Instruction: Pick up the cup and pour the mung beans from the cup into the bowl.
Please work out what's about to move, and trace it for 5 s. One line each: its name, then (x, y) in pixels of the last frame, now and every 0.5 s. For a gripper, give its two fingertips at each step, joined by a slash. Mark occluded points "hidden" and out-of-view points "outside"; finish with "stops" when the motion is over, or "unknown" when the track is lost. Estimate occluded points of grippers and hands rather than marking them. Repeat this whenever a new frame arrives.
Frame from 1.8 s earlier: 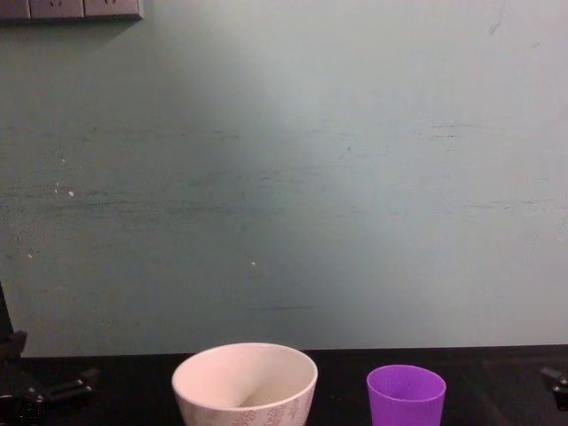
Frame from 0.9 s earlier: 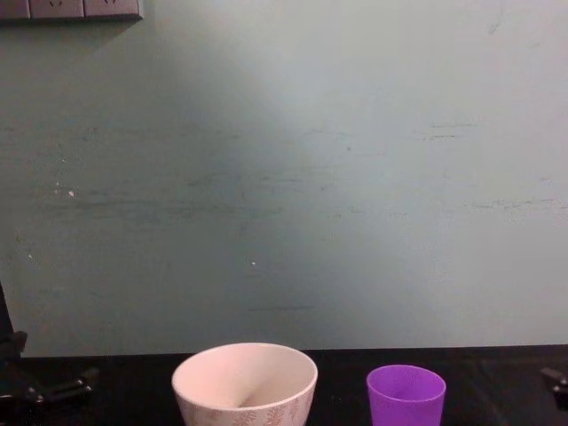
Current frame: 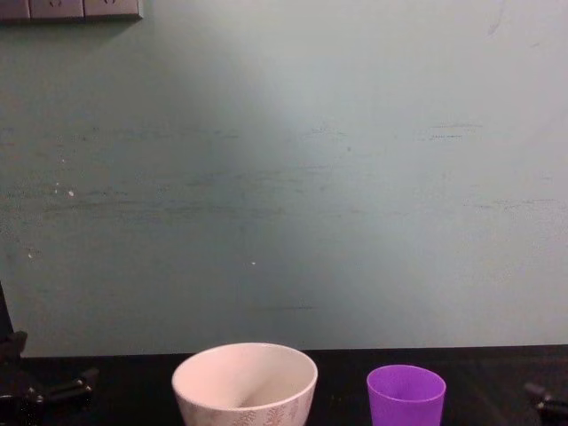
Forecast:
purple plastic cup: (406, 421) (406, 421) (406, 421) (406, 421) (405, 420) (404, 414) (403, 408) (402, 401) (403, 357) (405, 335) (406, 333)
robot's right gripper: (531, 390)/outside outside/(481, 403) outside/(447, 401) (360, 424)/(421, 392) (359, 417)/(420, 388) (355, 413)/(416, 385) (361, 410)/(407, 390) (360, 399)/(406, 379) (361, 330)/(407, 314) (364, 315)/(410, 300) (363, 314)/(410, 299)

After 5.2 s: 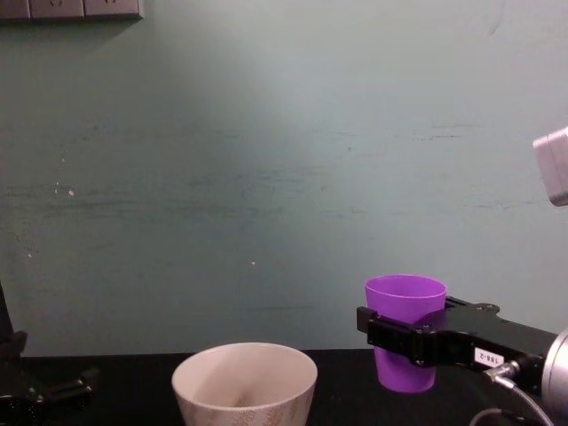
purple plastic cup: (406, 333) (406, 333) (406, 333) (406, 333) (406, 333) (406, 333) (406, 333) (405, 332) (400, 329) (368, 310) (323, 310)
robot's right gripper: (363, 314)/(410, 299) (363, 314)/(410, 299) (363, 314)/(410, 299) (363, 314)/(410, 299) (363, 314)/(410, 299) (363, 314)/(410, 299) (363, 314)/(410, 299) (363, 314)/(410, 299) (360, 314)/(406, 297) (322, 305)/(366, 269) (274, 318)/(305, 265)

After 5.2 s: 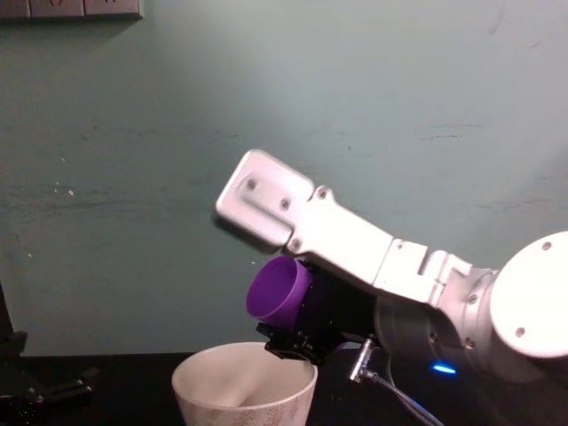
purple plastic cup: (304, 310) (298, 307) (296, 306) (297, 311) (301, 315) (298, 315) (296, 315) (294, 315) (293, 314) stops
robot's right gripper: (264, 326)/(291, 269) (266, 331)/(282, 271) (265, 332)/(274, 271) (268, 341)/(269, 280) (279, 345)/(276, 284) (277, 348)/(272, 288) (277, 349)/(269, 290) (277, 349)/(266, 291) (277, 346)/(264, 288) (274, 346)/(261, 288) (272, 347)/(258, 289)

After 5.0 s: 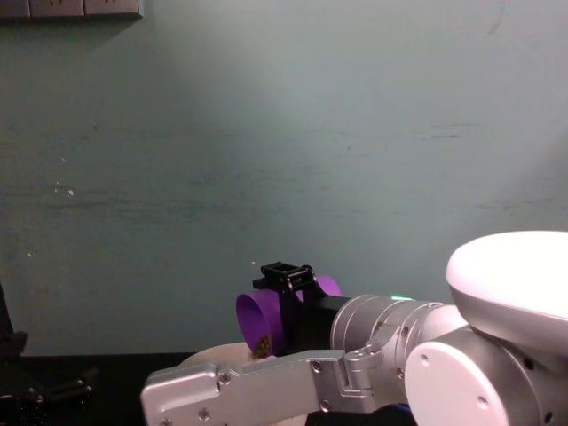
purple plastic cup: (288, 315) (286, 317) (285, 315) (285, 315) (285, 314) (284, 312) (283, 311) (281, 309) (274, 306) (267, 297) (309, 247)
mung beans: (263, 347) (260, 351) (259, 352) (259, 353) (258, 353) (255, 373) (252, 393) (248, 414) stops
robot's right gripper: (272, 347)/(258, 289) (272, 349)/(256, 291) (271, 347)/(254, 290) (271, 346)/(254, 289) (272, 345)/(254, 288) (272, 344)/(254, 288) (275, 344)/(254, 288) (275, 340)/(247, 289) (276, 337)/(236, 297) (267, 326)/(229, 284) (278, 266)/(286, 205)

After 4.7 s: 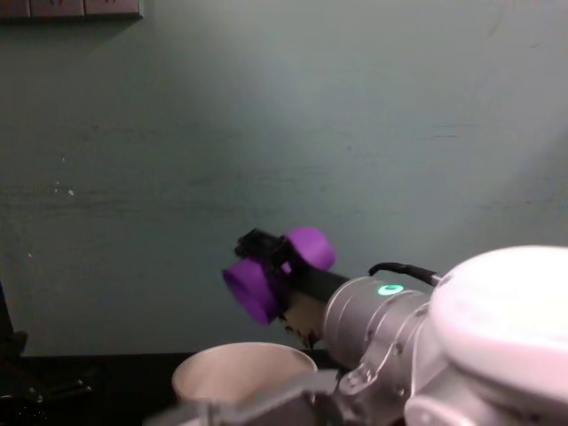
purple plastic cup: (278, 275) (329, 228) (371, 247) (383, 305) (390, 347) (401, 376) (399, 396) (402, 397) stops
robot's right gripper: (270, 305)/(242, 254) (298, 242)/(326, 186) (336, 237)/(380, 209) (346, 297)/(389, 278) (352, 335)/(393, 318) (364, 364)/(404, 346) (355, 374)/(404, 353) (354, 361)/(409, 337) (357, 315)/(412, 294) (383, 294)/(439, 276) (446, 295)/(505, 282)

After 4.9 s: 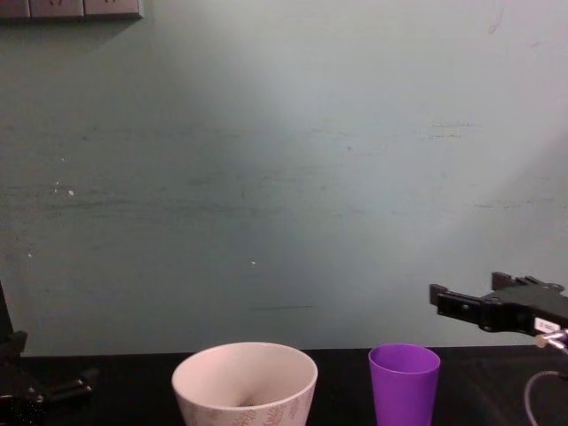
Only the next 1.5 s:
robot's right gripper: (436, 292)/(495, 279) (468, 327)/(529, 314) (473, 346)/(536, 331) (476, 339)/(541, 321)

